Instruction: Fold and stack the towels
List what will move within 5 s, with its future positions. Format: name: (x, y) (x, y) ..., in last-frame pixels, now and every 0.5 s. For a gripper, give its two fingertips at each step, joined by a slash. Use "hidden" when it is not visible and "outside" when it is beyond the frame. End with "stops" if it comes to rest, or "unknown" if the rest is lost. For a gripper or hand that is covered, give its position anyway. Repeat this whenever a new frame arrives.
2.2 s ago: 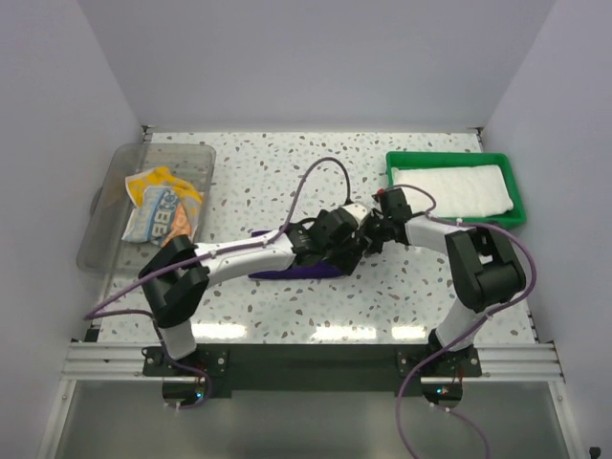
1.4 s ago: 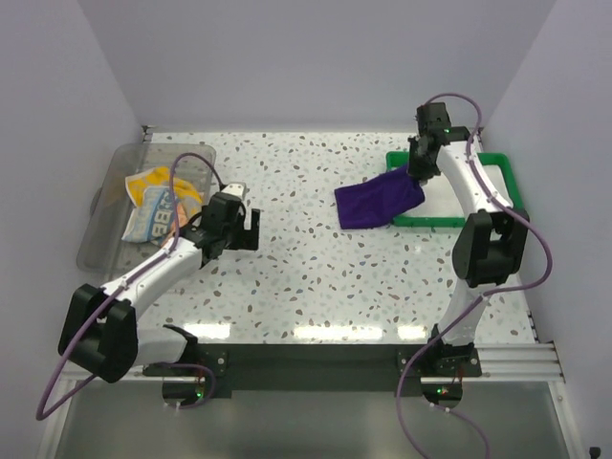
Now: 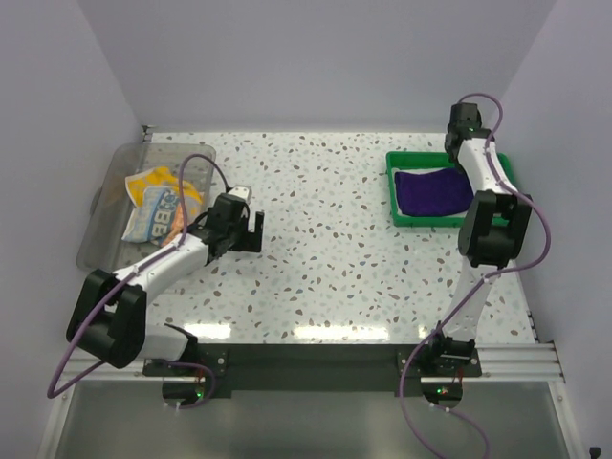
striped RABBIT towel: (161, 218) (161, 218) (161, 219) (163, 224) (162, 220) (164, 196) (206, 148) (288, 152) (319, 246) (311, 259) (311, 259)
robot's left gripper: (227, 239)/(257, 242) (227, 238)/(258, 242) (213, 194)/(246, 190) (153, 218)/(179, 203) (161, 213)/(162, 212) (125, 152)/(125, 152) (190, 66)/(191, 66) (297, 104)/(297, 104) (257, 241)/(272, 244) (289, 218)/(311, 231) (317, 209)/(332, 218)
robot's right gripper: (480, 173)/(481, 173) (483, 186)/(510, 182) (435, 176)/(468, 184) (368, 220)/(399, 220) (366, 221)/(397, 221) (365, 221)/(396, 221) (366, 216)/(397, 215) (376, 207)/(409, 206) (371, 219)/(401, 217) (366, 240)/(390, 239) (360, 225)/(376, 226)

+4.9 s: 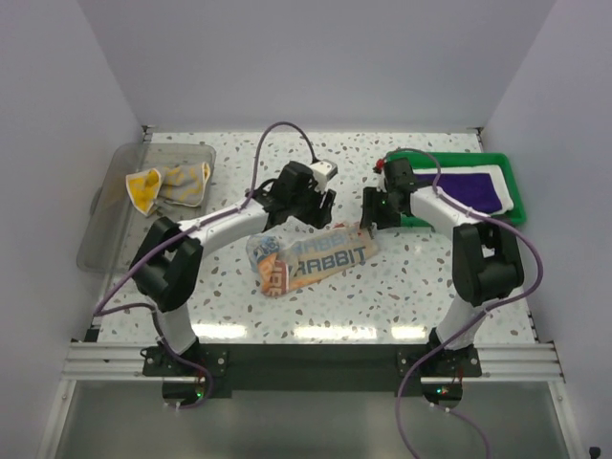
striped RABBIT towel: (311, 259) (311, 261) (312, 264) (312, 265) (311, 263) (297, 262) (286, 263) stops
robot's left gripper: (315, 211)/(330, 220) (323, 210)/(338, 219) (331, 215)/(344, 224) (343, 229)/(353, 239) (343, 229)/(344, 230) (287, 233)/(287, 233) (274, 243)/(274, 243) (272, 242)/(272, 242) (251, 220)/(279, 218) (234, 222)/(267, 222) (234, 224)/(267, 225)
robot's right gripper: (361, 227)/(377, 227) (361, 226)/(362, 226) (365, 237)/(365, 237) (365, 236)/(365, 236) (364, 242)/(364, 242) (344, 221)/(344, 221) (347, 239)/(352, 237) (354, 234)/(379, 234) (333, 222)/(364, 225) (328, 225)/(359, 228) (342, 241)/(361, 243)

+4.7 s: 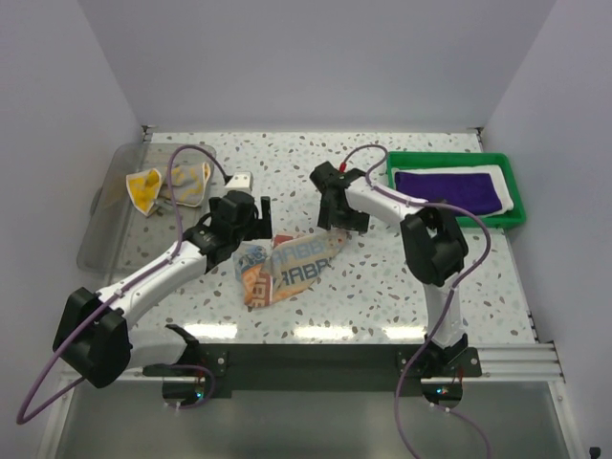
striped RABBIT towel: (287, 265) (288, 269) (287, 269) (284, 270) (283, 270) (282, 269) (284, 259) (295, 172) (303, 163) (306, 211) (304, 207)
robot's left gripper: (234, 223)/(267, 223) (237, 224)/(269, 225) (259, 225)/(283, 228) (269, 230)/(284, 236) (265, 233)/(278, 238) (268, 238)/(277, 240) (275, 235)/(275, 235) (265, 112)/(265, 112) (252, 132)/(252, 132) (255, 132)/(255, 132) (264, 126)/(264, 126)
robot's right gripper: (331, 229)/(359, 233) (348, 248)/(356, 249) (350, 250)/(351, 250) (342, 245)/(343, 245) (342, 245)/(343, 244) (342, 244)/(343, 244) (342, 235)/(342, 235) (345, 138)/(346, 138) (365, 128)/(365, 127) (370, 142)/(371, 141) (347, 130)/(348, 130)

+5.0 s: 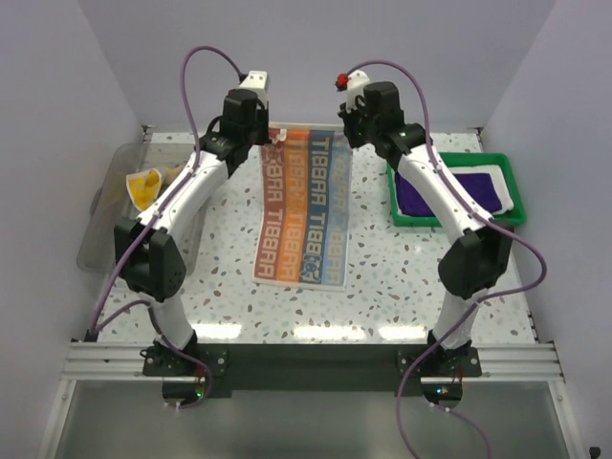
striped RABBIT towel: (304, 207) (303, 194) (303, 195) (303, 186) (302, 206) (302, 211) (301, 215) (301, 217) (301, 218) (304, 219) (308, 220)
robot's left gripper: (264, 126)/(264, 126) (263, 113)/(263, 113) (268, 138)/(268, 138) (270, 117)/(270, 117) (269, 161)/(269, 161) (265, 168)/(265, 168) (261, 179)/(261, 179) (260, 195)/(260, 195) (260, 200)/(260, 200) (256, 224)/(257, 224) (229, 232)/(255, 232)
robot's right gripper: (347, 130)/(348, 130) (349, 116)/(349, 116) (347, 145)/(348, 145) (350, 121)/(350, 121) (347, 165)/(347, 165) (345, 170)/(345, 169) (342, 181)/(343, 181) (340, 203)/(340, 202) (339, 209)/(340, 208) (340, 224)/(341, 223) (344, 256)/(356, 244)

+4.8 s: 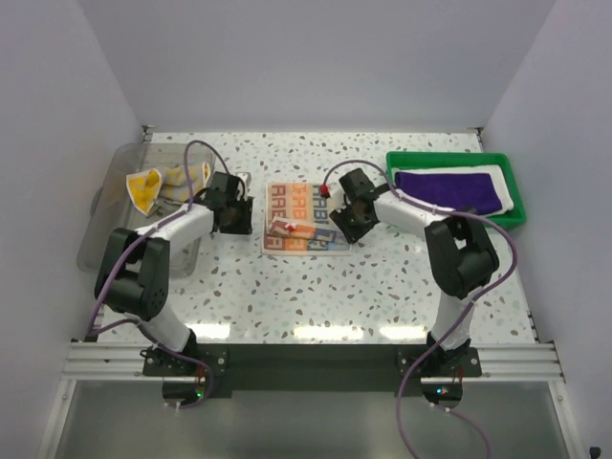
robot's left gripper: (240, 230)/(251, 231) (225, 238)/(255, 236) (229, 250)/(251, 247) (228, 256)/(249, 253) (227, 257)/(249, 254) (229, 259)/(250, 255) (234, 265)/(254, 259) (257, 282)/(276, 275) (265, 282)/(278, 273) (271, 275)/(280, 268) (278, 270)/(278, 269)
robot's right gripper: (348, 241)/(355, 236) (340, 254)/(357, 238) (300, 217)/(310, 206) (280, 227)/(289, 216) (279, 230)/(282, 227) (281, 249)/(282, 247) (294, 284)/(297, 280) (330, 244)/(350, 236) (358, 255)/(381, 264) (356, 248)/(374, 257) (358, 252)/(373, 260)

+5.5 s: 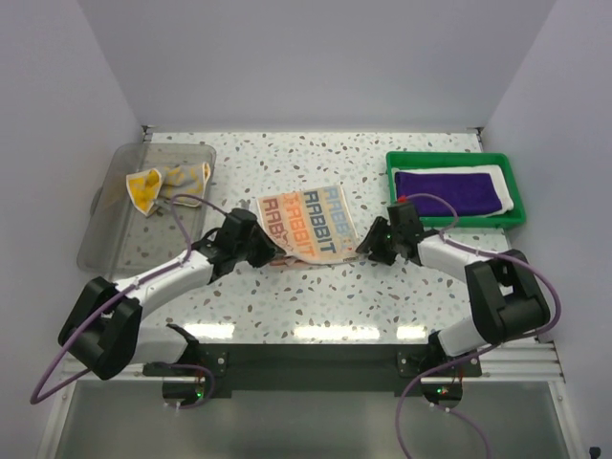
striped RABBIT towel: (307, 228) (308, 227) (308, 227) (308, 227) (310, 229) (308, 219) (306, 201) (306, 211) (305, 220) (305, 228) (305, 228)
robot's left gripper: (283, 253)/(283, 252) (286, 244)/(287, 243) (286, 245)/(287, 244) (286, 245)/(286, 245) (279, 243)/(280, 242) (263, 172)/(264, 172) (259, 137)/(260, 137) (260, 170)/(261, 170) (264, 223)/(265, 223) (265, 245)/(266, 244) (265, 230)/(266, 230)
robot's right gripper: (357, 251)/(368, 257) (353, 251)/(365, 255) (358, 255)/(368, 257) (360, 259)/(363, 259) (365, 258)/(365, 258) (358, 172)/(358, 172) (349, 132)/(349, 132) (348, 160)/(348, 160) (352, 209)/(353, 209) (352, 231)/(352, 231) (355, 221)/(355, 221)

